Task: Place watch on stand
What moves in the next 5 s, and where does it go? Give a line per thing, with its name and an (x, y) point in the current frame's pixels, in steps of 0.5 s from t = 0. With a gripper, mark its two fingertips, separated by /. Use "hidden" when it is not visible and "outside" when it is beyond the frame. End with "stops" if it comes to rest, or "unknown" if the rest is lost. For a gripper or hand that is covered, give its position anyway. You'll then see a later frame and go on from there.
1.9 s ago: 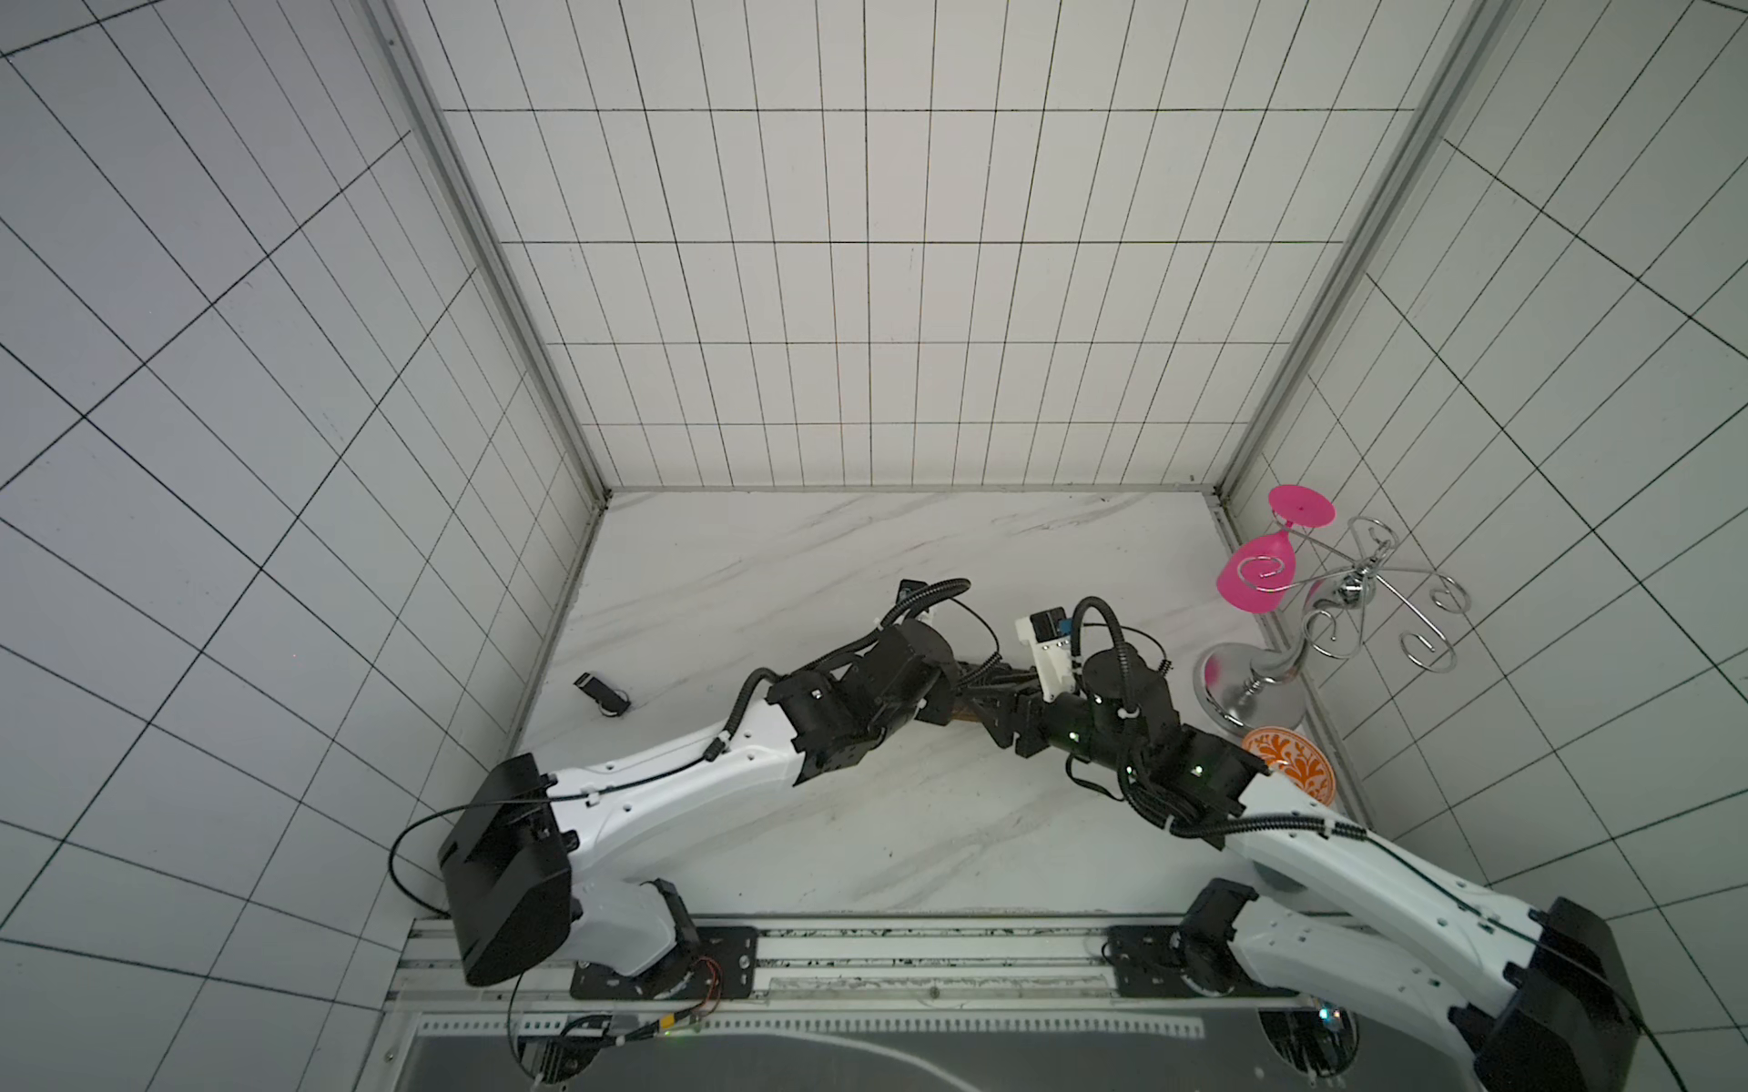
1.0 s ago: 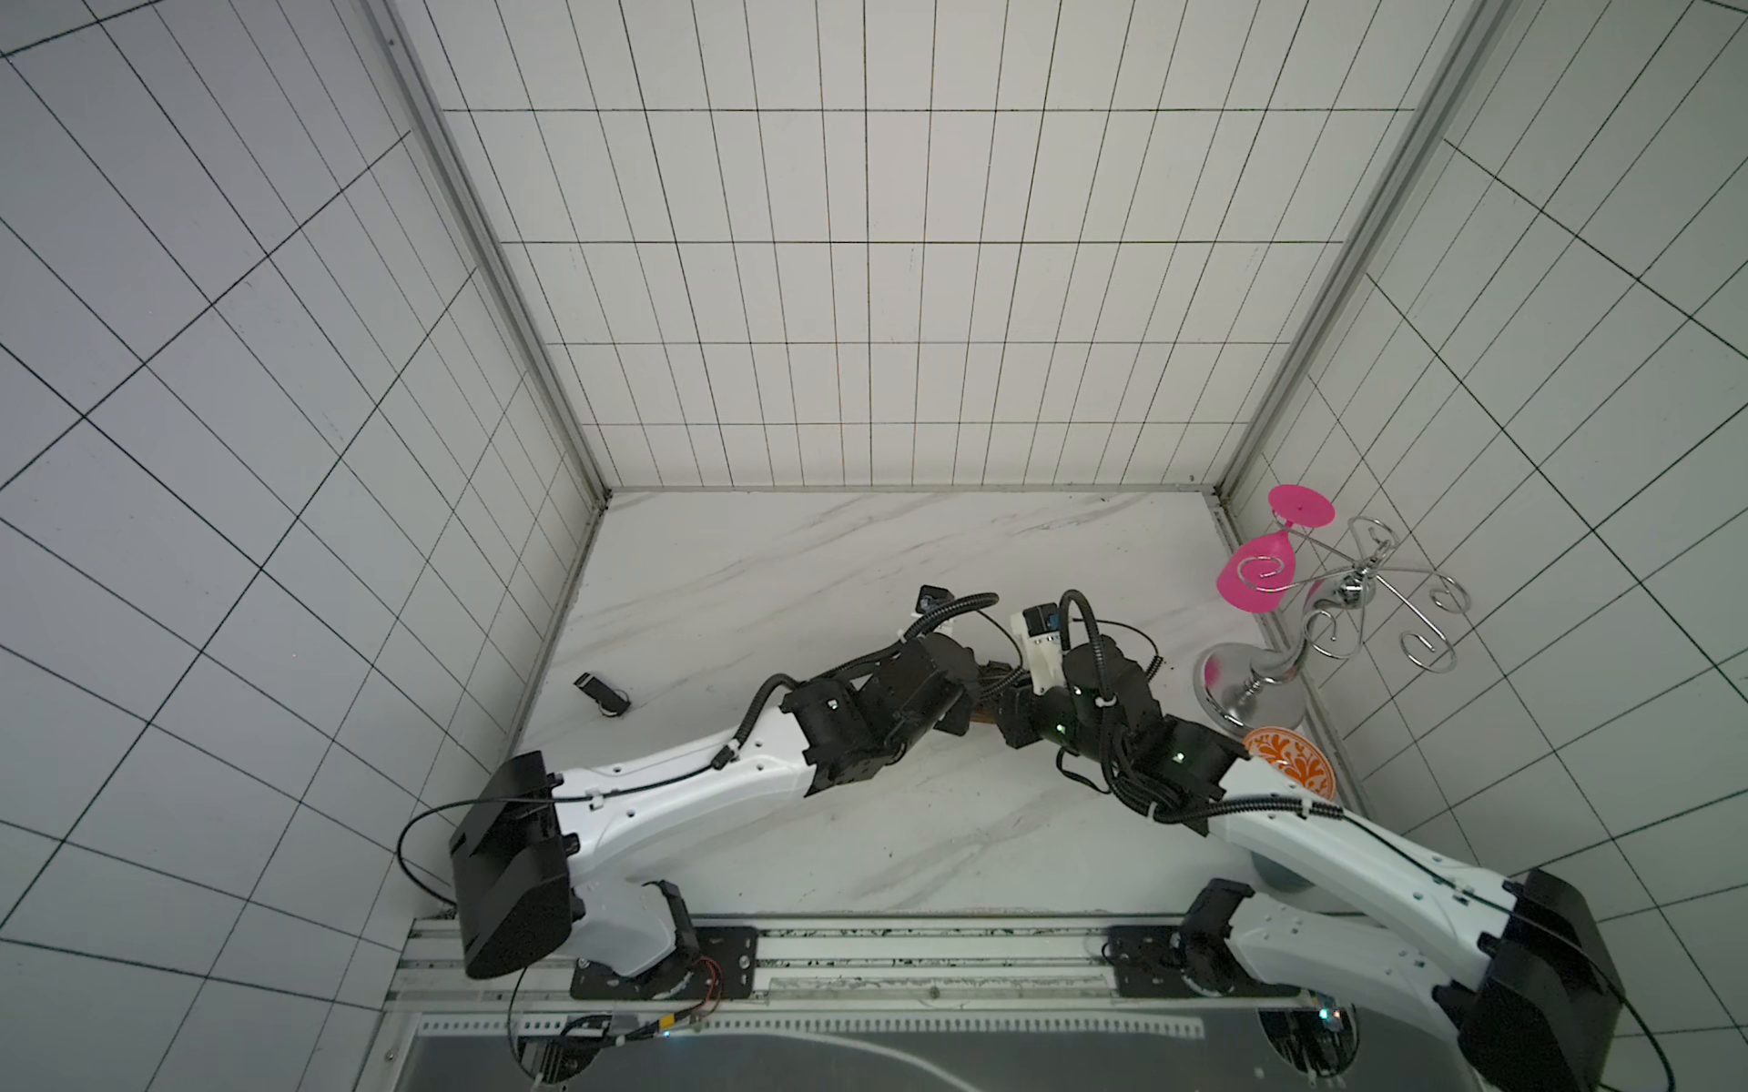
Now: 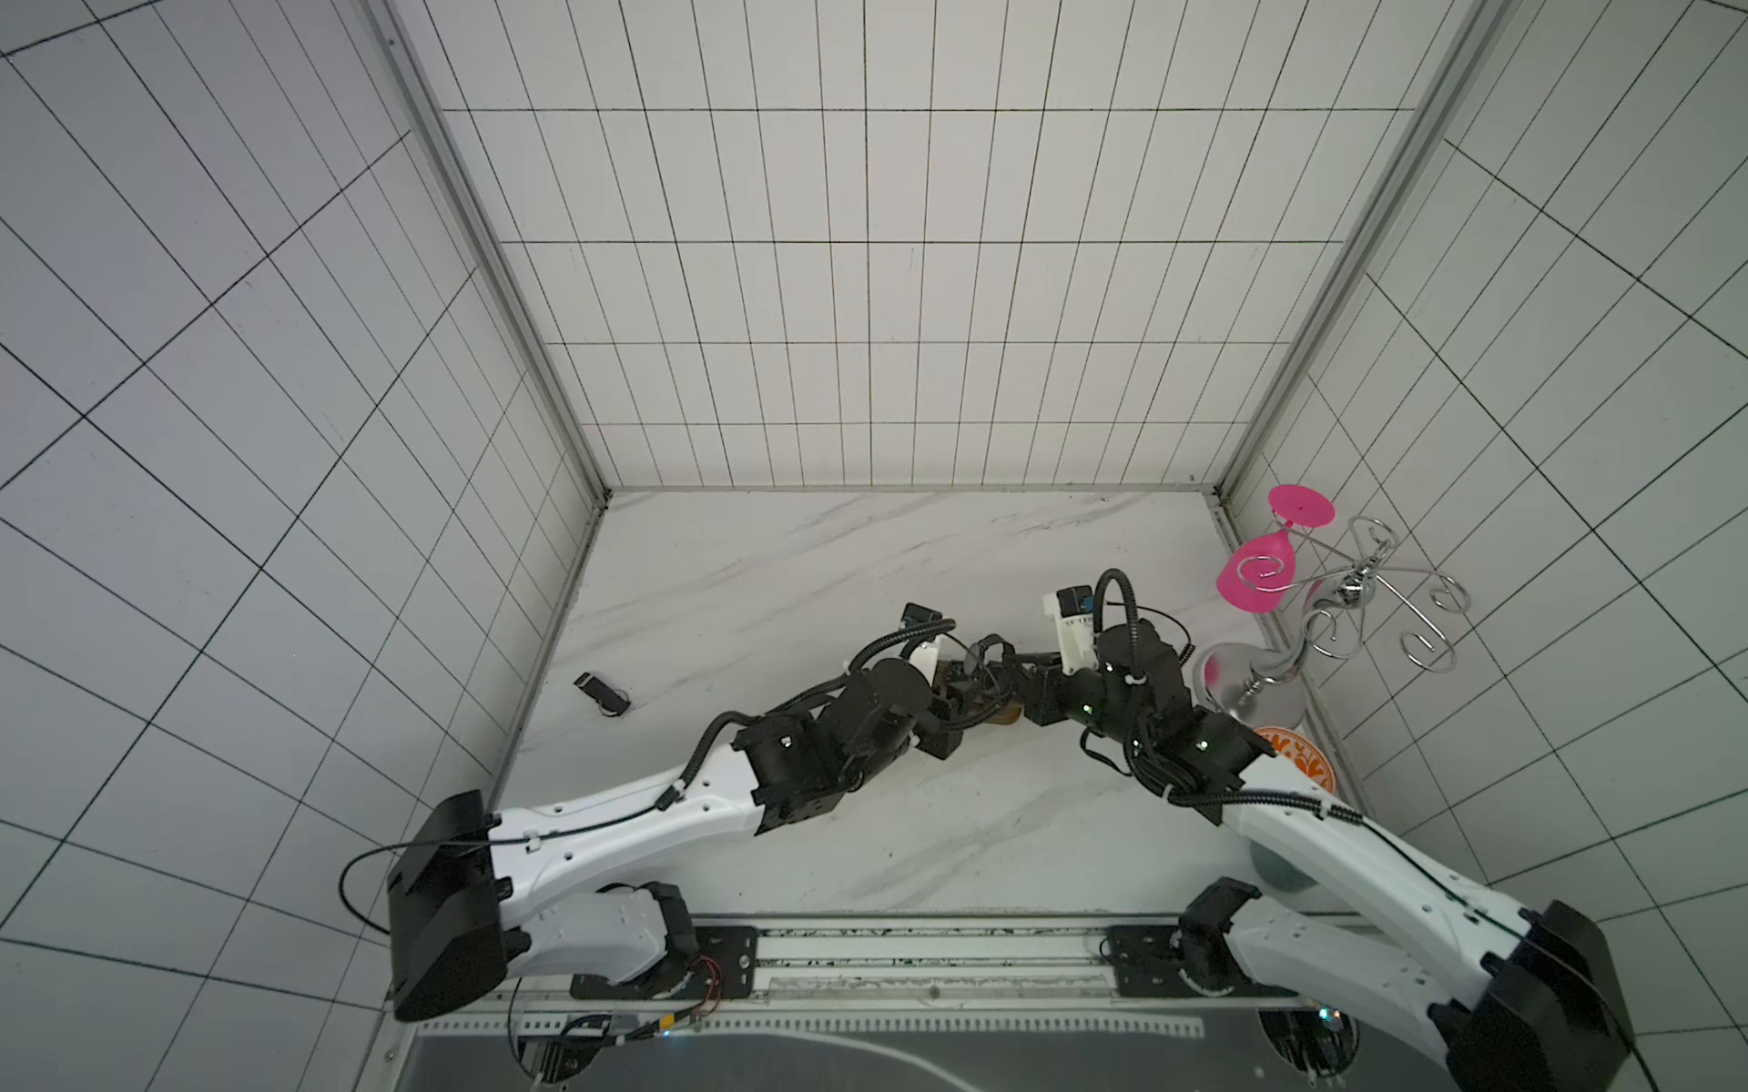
left gripper: (961, 661)/(1000, 693) (888, 650)/(942, 685) (910, 652)/(965, 688) (946, 655)/(991, 692) (960, 657)/(995, 691) (967, 668)/(984, 685) stops

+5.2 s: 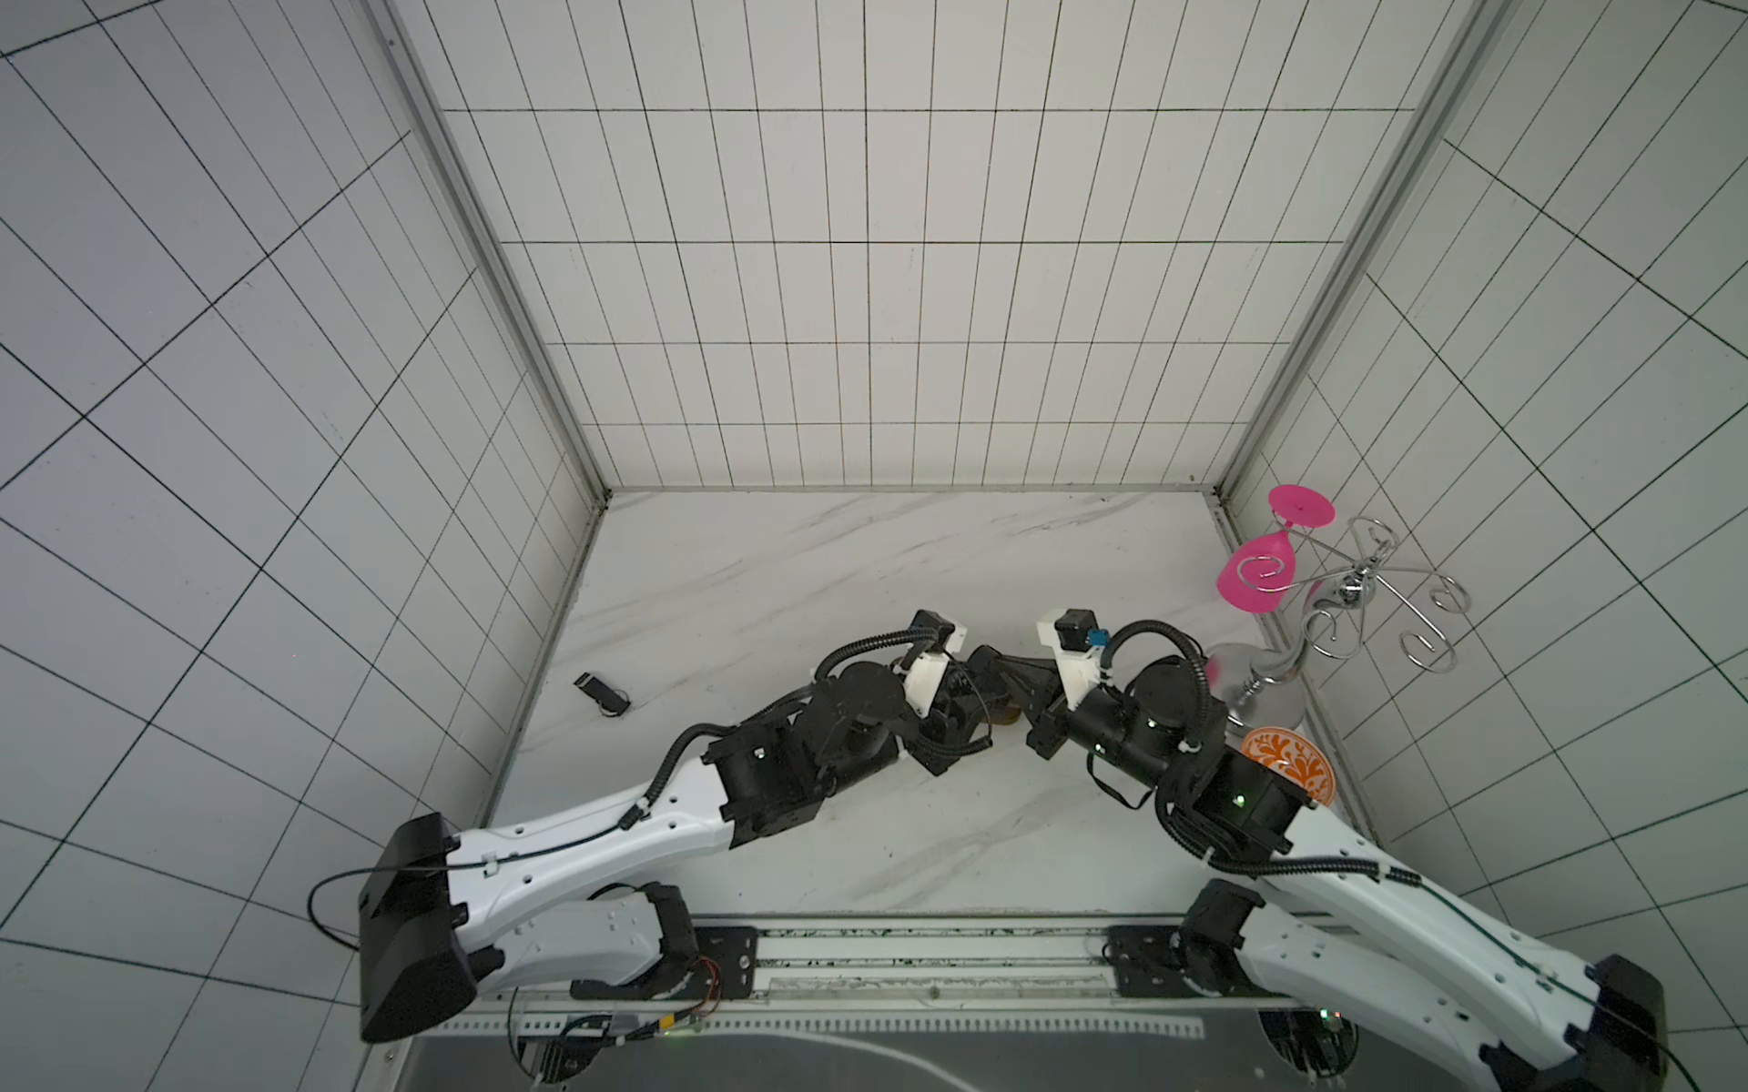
black watch with patterned dial: (970, 682) (967, 682) (967, 682) (967, 682) (966, 682) (963, 682) (938, 670) (915, 658) hidden hidden (906, 671)
left gripper: (967, 677)/(978, 688) (964, 674)/(975, 685) (965, 674)/(976, 685) (967, 674)/(978, 685) (966, 674)/(977, 685) (963, 674)/(974, 685) (938, 663)/(948, 676) (893, 648)/(901, 662) (859, 644)/(862, 659) (885, 654)/(884, 670) (908, 664)/(906, 680)
right gripper: (975, 655)/(970, 672) (975, 655)/(970, 672) (975, 655)/(970, 672) (975, 655)/(970, 673) (976, 654)/(970, 676) (978, 652)/(970, 681) (991, 657)/(983, 687) (1038, 650)/(1031, 687) (1092, 634)/(1091, 681) (1072, 646)/(1075, 689) (1057, 658)/(1059, 698)

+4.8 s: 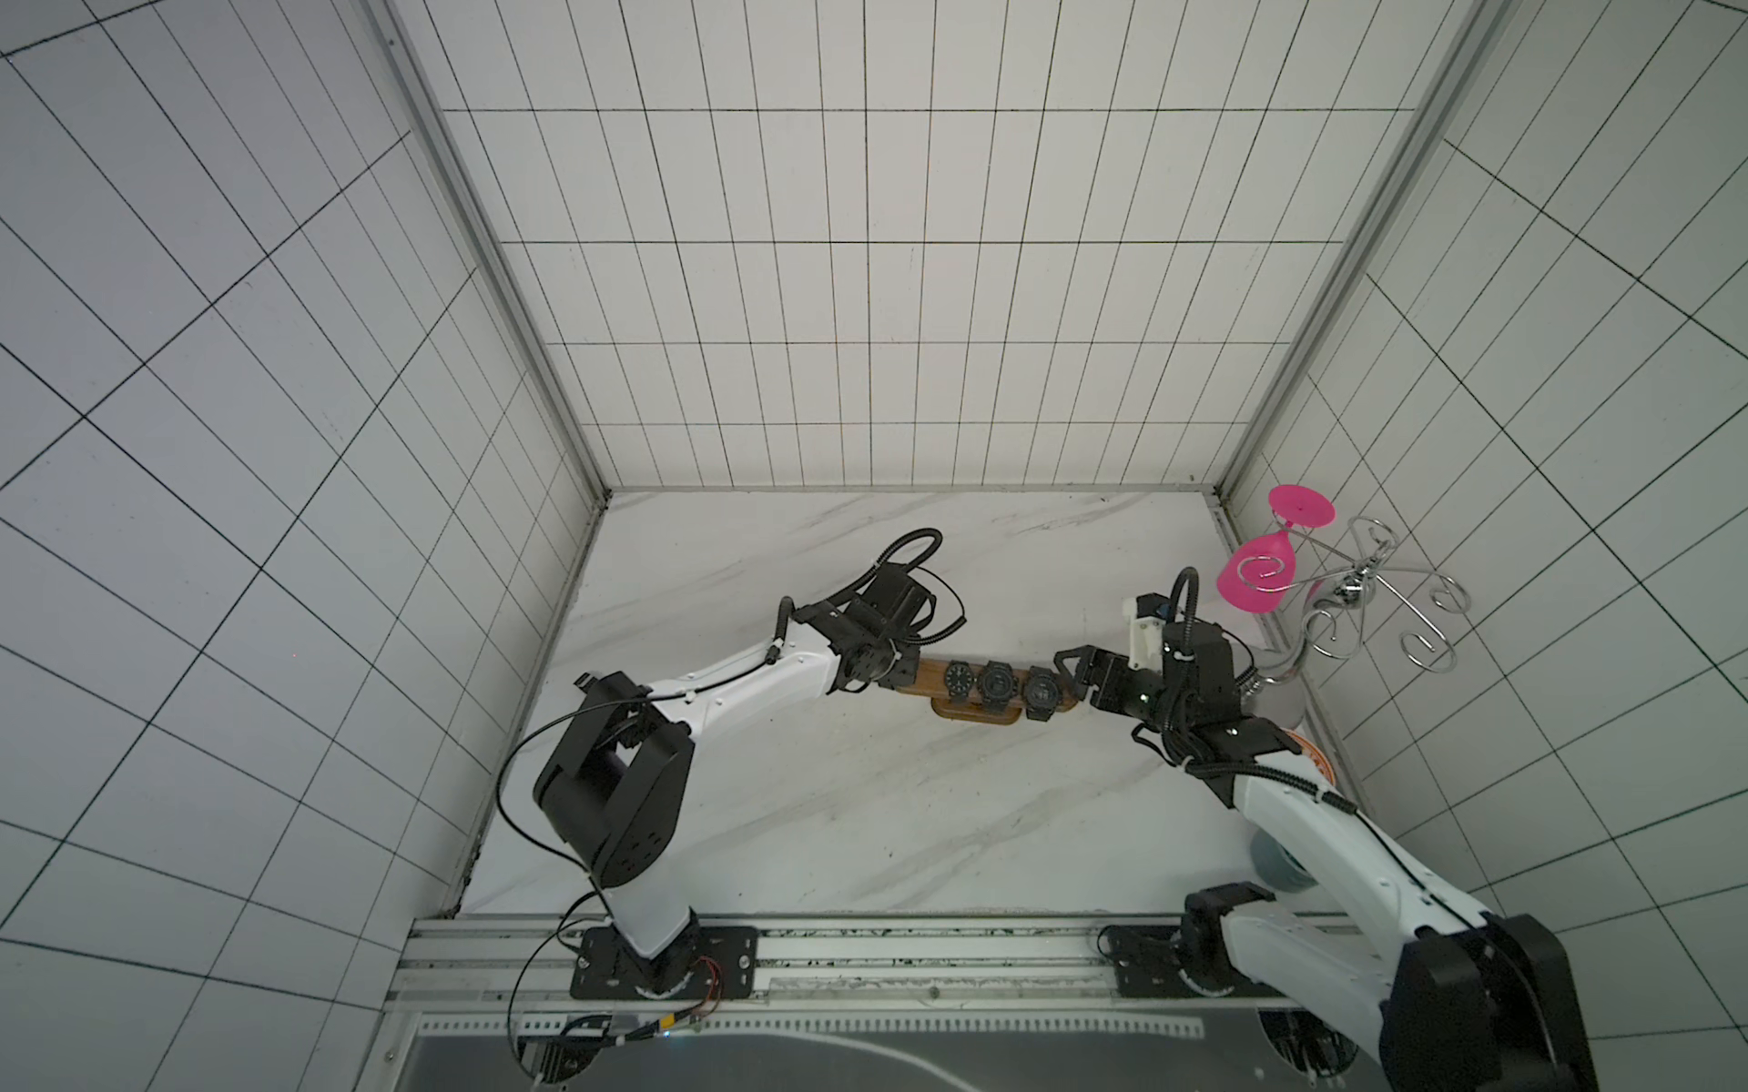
black watch with patterned dial: (901, 669) (912, 674) (918, 677) (922, 678) (925, 682) stops
left gripper: (904, 661)/(901, 677) (915, 669)/(912, 685) (920, 669)/(918, 685) (924, 670)/(922, 687) (928, 674)/(925, 690) (933, 674)/(928, 693) (938, 674)/(933, 693) (940, 672)/(934, 695) (867, 655)/(874, 678) (745, 628)/(775, 648) (644, 642)/(684, 662)
right gripper: (1060, 652)/(1062, 696) (1054, 666)/(1054, 702) (1054, 672)/(1054, 702) (1058, 672)/(1055, 702) (1059, 674)/(1057, 702) (1060, 674)/(1057, 702) (1060, 674)/(1057, 702) (1062, 671)/(1059, 705) (1071, 667)/(1071, 709) (1086, 664)/(1090, 711) (1092, 663)/(1098, 713)

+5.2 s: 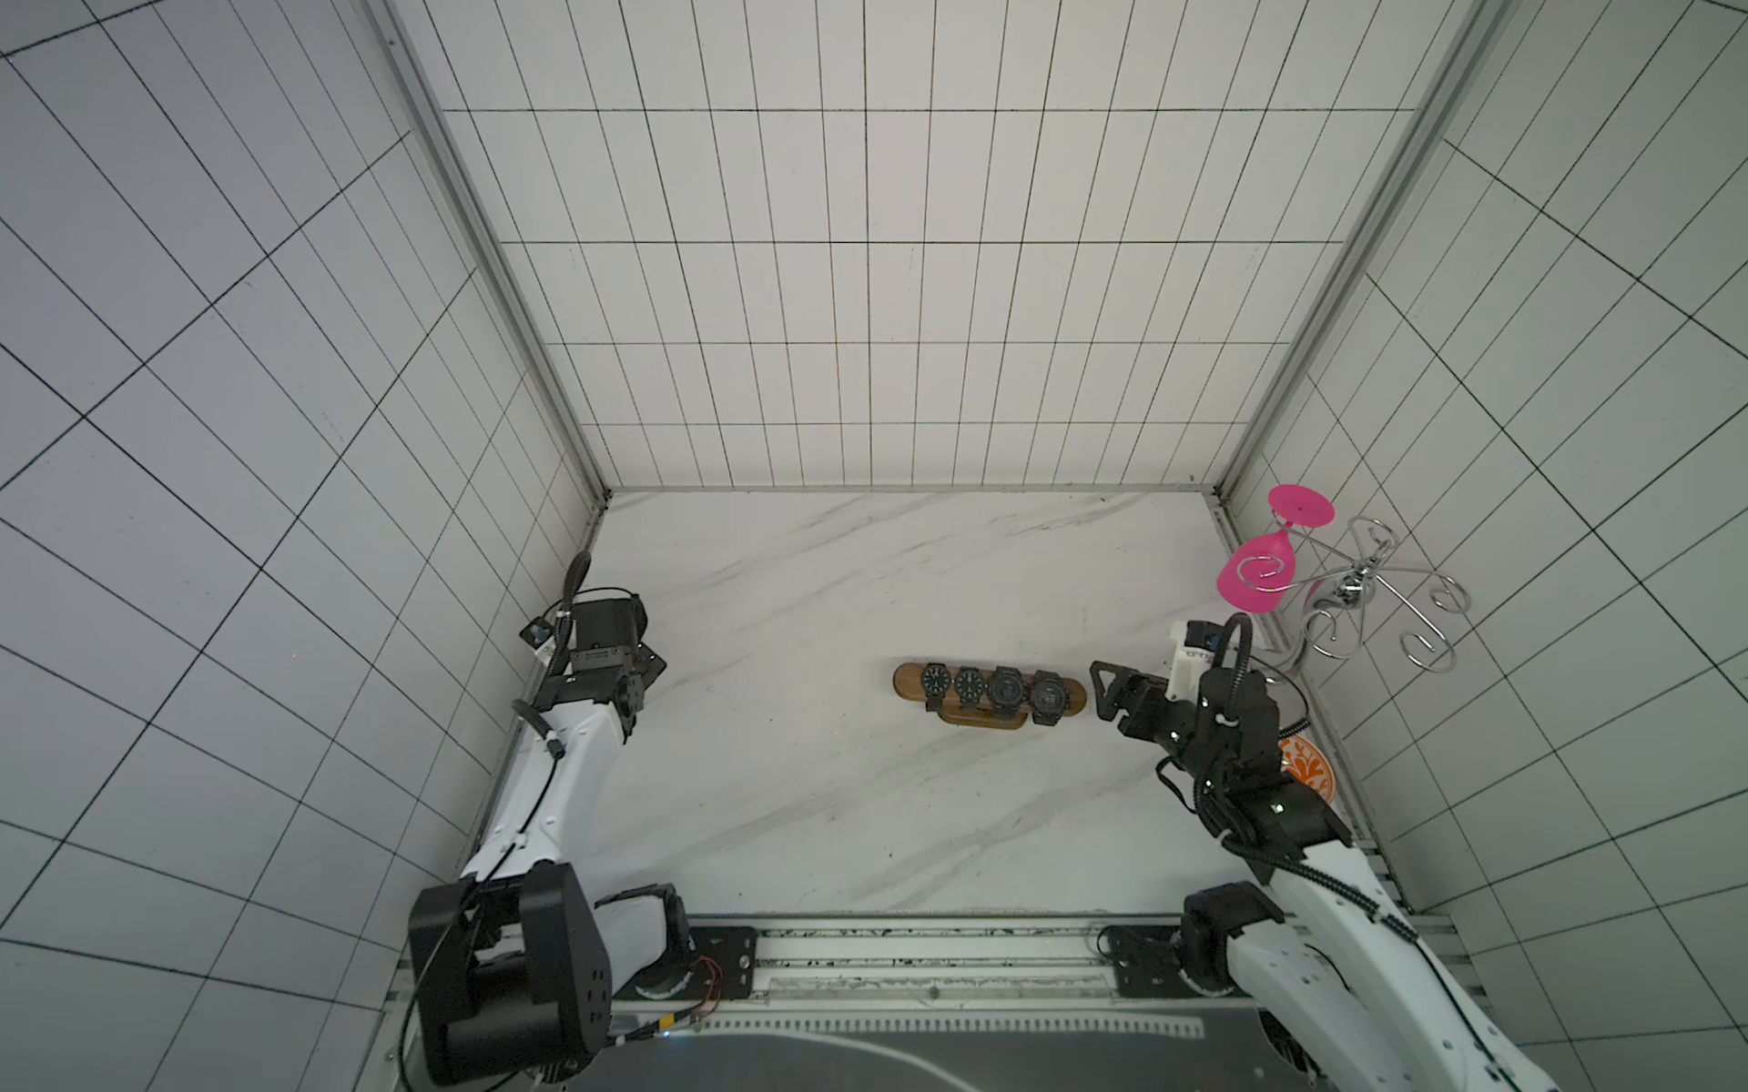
plain black watch: hidden hidden (607, 693) (616, 686) hidden hidden hidden (651, 664) (655, 658) (661, 657) (686, 644)
left gripper: (609, 658)/(650, 680) (593, 674)/(623, 702) (597, 680)/(617, 700) (610, 678)/(624, 691) (639, 661)/(653, 673) (649, 655)/(662, 666) (640, 658)/(653, 672) (638, 656)/(648, 675) (642, 650)/(651, 668) (652, 650)/(660, 663) (707, 635)/(717, 648)
right gripper: (1092, 663)/(1098, 713) (1079, 672)/(1084, 718) (1067, 678)/(1070, 717) (1065, 680)/(1068, 715) (1065, 680)/(1068, 715) (1061, 680)/(1061, 715) stops

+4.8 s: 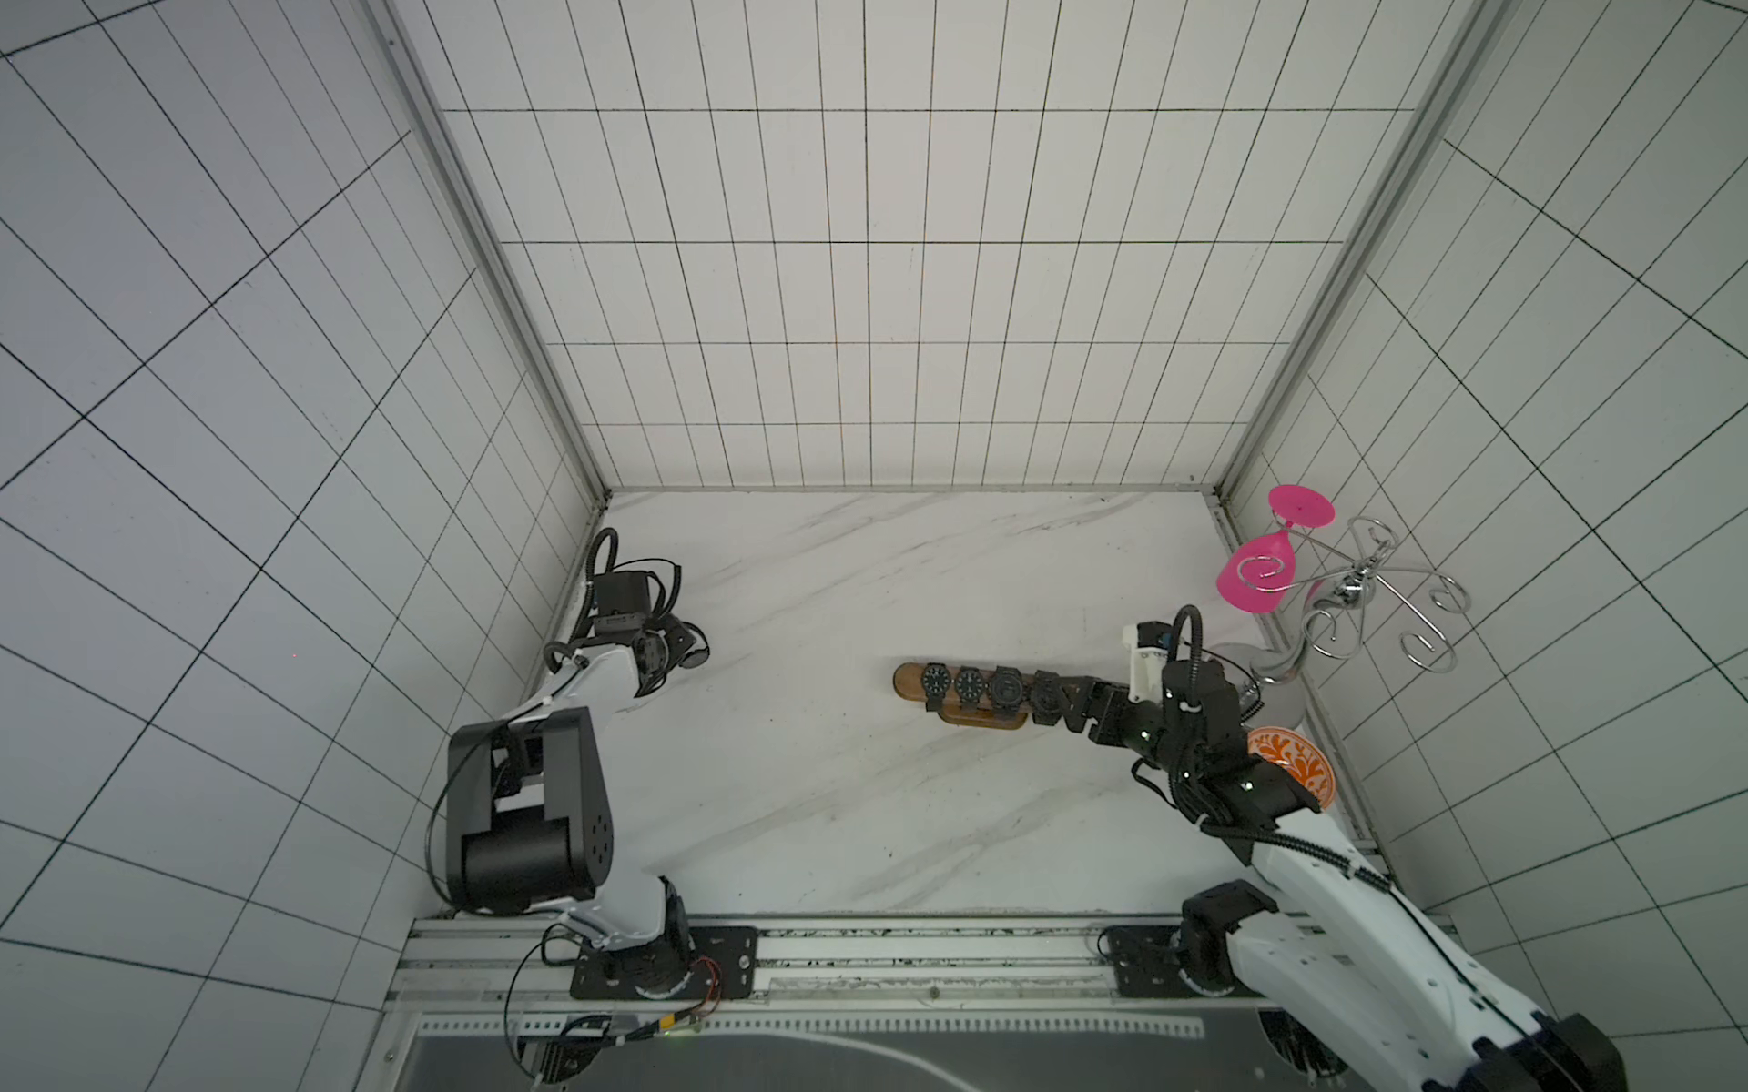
plain black watch: (686, 644) hidden hidden hidden (1008, 707) (1017, 703) (1011, 696) (1000, 684) (996, 678) stops
left gripper: (675, 642)/(683, 655) (757, 625)/(768, 636) (874, 655)/(885, 669) (945, 688)/(953, 702) (1002, 699)/(1008, 713) (1011, 698)/(1018, 712) (1002, 691)/(1013, 707) (962, 682)/(1004, 718) (949, 694)/(1002, 726) stops
right gripper: (1052, 680)/(1052, 715) (1046, 677)/(1046, 715) (1035, 674)/(1035, 715) (1019, 672)/(1017, 710) (1000, 675)/(997, 711) (1001, 677)/(997, 705) (1005, 680)/(1000, 696) (1003, 675)/(997, 691) (998, 670)/(993, 687) stops

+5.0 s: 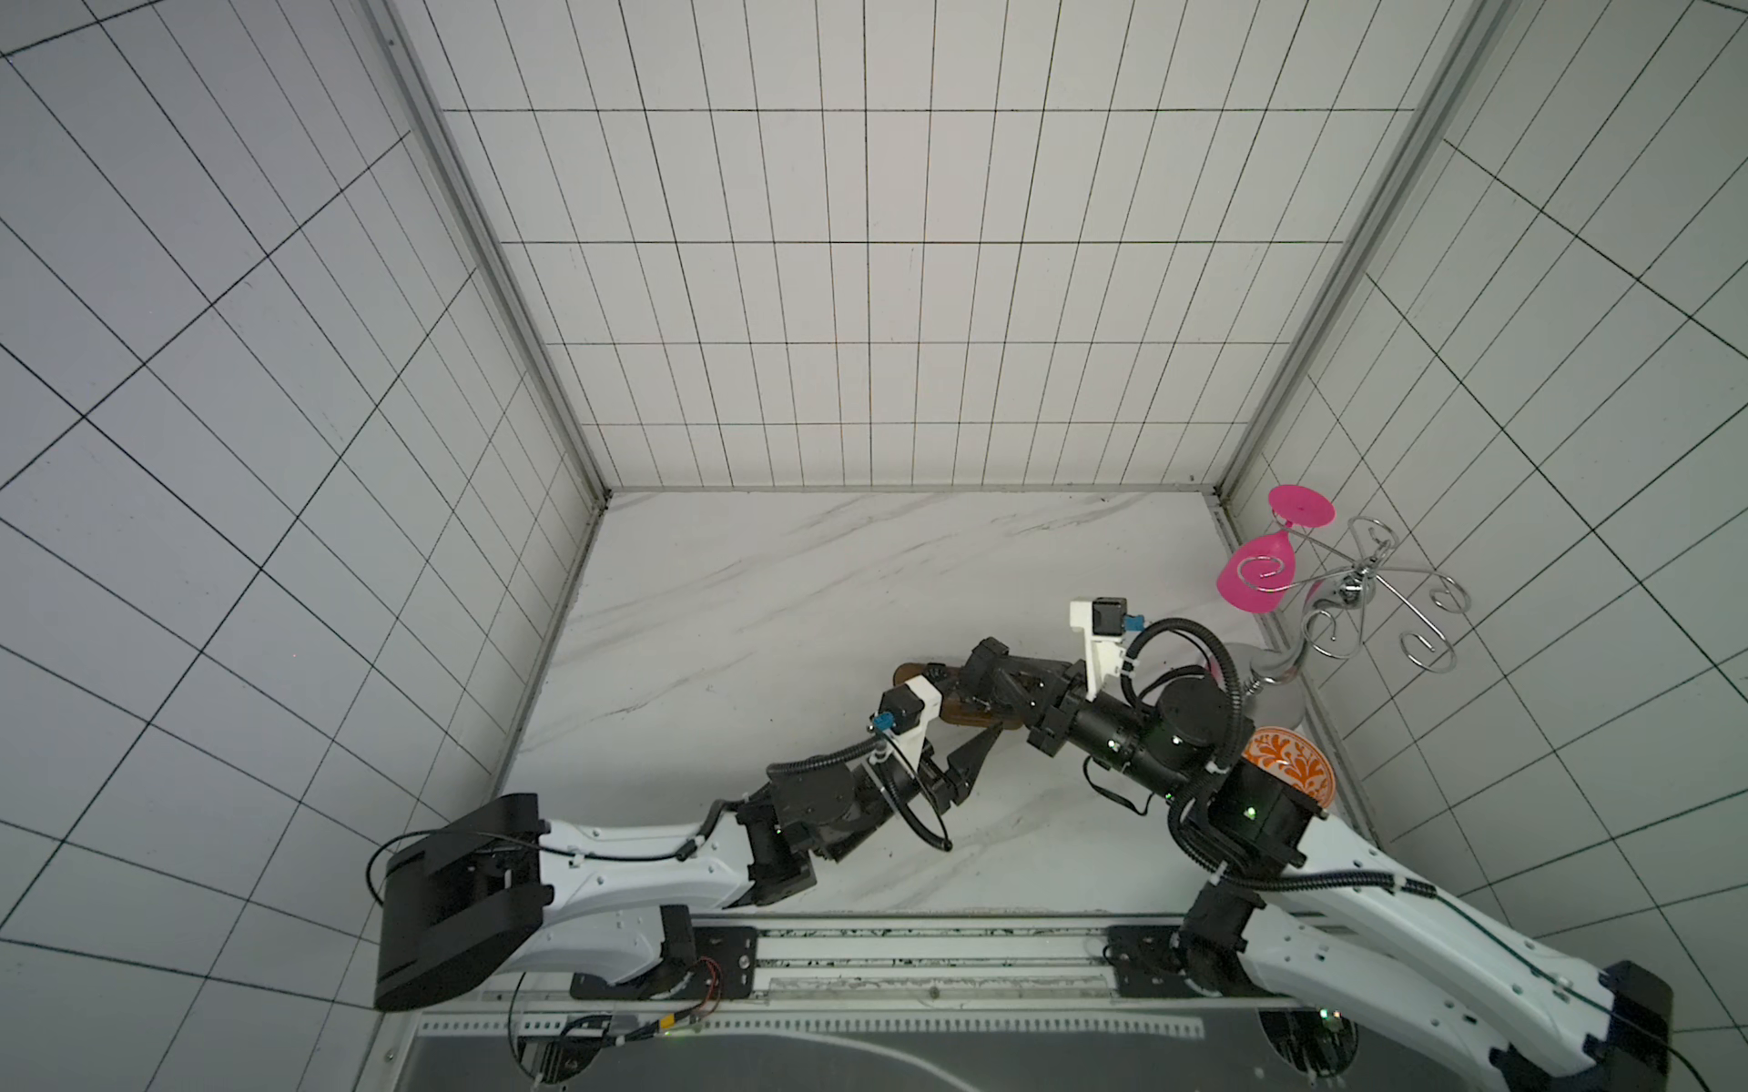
plain black watch: (986, 669) (978, 674) (976, 674) (974, 674) (967, 667) (953, 647) (874, 606) hidden (882, 677) (896, 680) (907, 680)
left gripper: (940, 702)/(1002, 726) (931, 688)/(991, 713) (937, 684)/(986, 707) (949, 681)/(978, 698) (955, 670)/(968, 681) (945, 647)/(959, 658) (869, 609)/(879, 622) (858, 655)/(860, 669) (885, 669)/(882, 685) (899, 672)/(896, 688) (909, 672)/(907, 688)
right gripper: (989, 663)/(983, 680) (983, 666)/(978, 682) (981, 666)/(976, 682) (980, 665)/(974, 684) (984, 664)/(976, 689) (994, 666)/(986, 699) (1038, 666)/(1032, 707) (1079, 655)/(1084, 702) (1076, 666)/(1082, 710) (1068, 677)/(1071, 715) (1062, 680)/(1062, 715)

